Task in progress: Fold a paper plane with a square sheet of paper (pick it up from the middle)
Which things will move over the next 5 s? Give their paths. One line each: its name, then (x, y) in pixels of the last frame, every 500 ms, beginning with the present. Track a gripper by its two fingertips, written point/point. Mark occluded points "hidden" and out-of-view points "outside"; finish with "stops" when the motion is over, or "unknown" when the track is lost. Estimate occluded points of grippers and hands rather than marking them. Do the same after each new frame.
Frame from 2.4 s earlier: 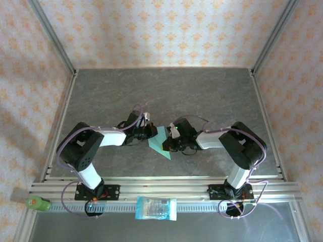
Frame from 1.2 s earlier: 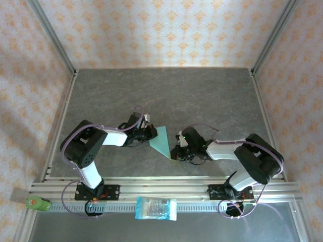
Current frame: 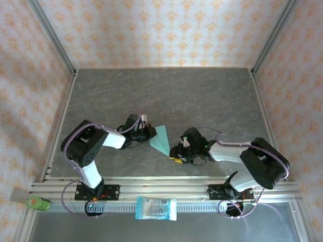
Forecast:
teal folded paper: (160, 140) (160, 140) (160, 140) (160, 140) (160, 140) (160, 140) (160, 140) (160, 140) (167, 129) (179, 111) (177, 116)
robot's left gripper: (157, 133)/(157, 133) (157, 134)/(157, 133) (157, 134)/(157, 133) (157, 133)/(157, 133) (157, 135)/(157, 134) (157, 135)/(157, 135) (157, 135)/(157, 135) (157, 135)/(157, 134) (154, 126)/(158, 124) (142, 120)/(147, 118) (127, 122)/(134, 118)
robot's right gripper: (169, 157)/(173, 159) (169, 157)/(173, 159) (168, 156)/(172, 159) (169, 158)/(174, 160) (169, 158)/(173, 161) (167, 156)/(171, 158) (167, 153)/(171, 155) (170, 150)/(171, 150) (176, 142)/(176, 142) (185, 125)/(185, 125) (184, 132)/(184, 132)

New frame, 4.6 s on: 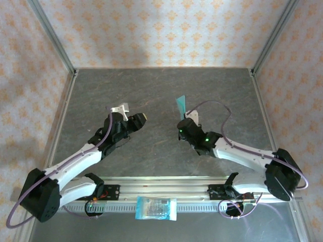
teal folded paper: (181, 107) (176, 118) (171, 128) (168, 133) (168, 135) (173, 140) (173, 140) stops
robot's left gripper: (139, 118)/(145, 116) (125, 123)/(132, 118) (121, 123)/(128, 117) (129, 127)/(135, 122) (134, 127)/(139, 123) (139, 128)/(140, 127) (156, 130)/(156, 130) (170, 131)/(170, 131) (167, 136)/(168, 136) stops
robot's right gripper: (186, 126)/(186, 126) (184, 134)/(184, 134) (170, 148)/(172, 147) (172, 133)/(175, 133) (171, 141)/(171, 141) (173, 145)/(173, 145) (180, 128)/(182, 131) (183, 133)/(188, 137) (180, 138)/(185, 142) (178, 138)/(183, 142) (175, 136)/(180, 139)

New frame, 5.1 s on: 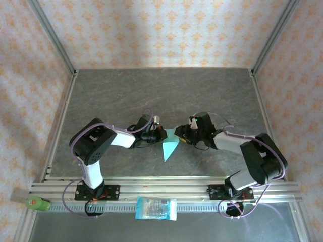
teal folded paper: (171, 141) (172, 142) (172, 141) (172, 141) (173, 139) (175, 136) stops
robot's left gripper: (167, 136)/(167, 136) (167, 136)/(167, 136) (167, 136)/(167, 136) (166, 136)/(167, 135) (165, 129)/(171, 130) (169, 144)/(177, 149) (170, 147)/(176, 151) (167, 146)/(172, 150) (167, 146)/(171, 148) (168, 147)/(169, 148) (167, 147)/(167, 147)
robot's right gripper: (174, 134)/(179, 137) (173, 132)/(177, 135) (175, 133)/(176, 133) (176, 135)/(176, 135) (180, 133)/(180, 133) (181, 129)/(181, 129) (181, 129)/(181, 129) (181, 129)/(181, 129) (181, 129)/(181, 129) (181, 129)/(181, 129) (182, 124)/(185, 127)

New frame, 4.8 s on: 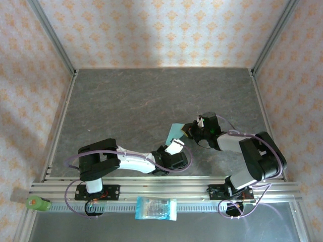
robot's left gripper: (168, 147)/(169, 147) (166, 145)/(166, 145) (166, 146)/(166, 146) (167, 144)/(168, 144) (166, 145)/(167, 145) (164, 143)/(166, 146) stops
robot's right gripper: (181, 129)/(181, 130) (188, 121)/(192, 124) (186, 127)/(190, 132) (176, 124)/(181, 130) (176, 129)/(180, 133) (178, 132)/(178, 132) stops

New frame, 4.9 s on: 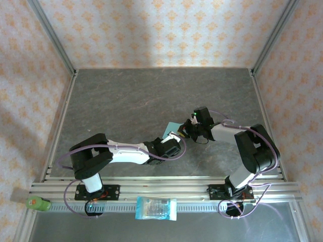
teal folded paper: (171, 133) (173, 131) (175, 132) (176, 134) (177, 135) (180, 136) stops
robot's left gripper: (163, 142)/(165, 143) (166, 144)/(167, 144) (170, 145)/(170, 145) (169, 148)/(169, 148) (172, 148)/(172, 148) (176, 147)/(176, 147) stops
robot's right gripper: (178, 132)/(178, 132) (185, 122)/(189, 125) (193, 125)/(197, 129) (192, 125)/(195, 128) (189, 128)/(192, 131) (186, 134)/(187, 135) (179, 137)/(179, 137) stops

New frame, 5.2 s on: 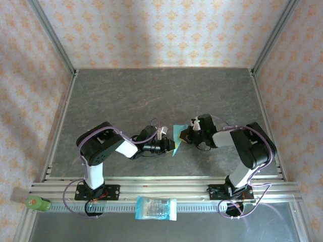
robot's left gripper: (175, 147)/(177, 147) (175, 149)/(177, 148) (174, 151)/(174, 150) (173, 155)/(175, 155) (171, 148)/(173, 148) (182, 145)/(182, 145) (181, 148)/(181, 148) (178, 152)/(179, 152) (178, 154)/(178, 154) (178, 152)/(179, 152) (181, 142)/(182, 142)

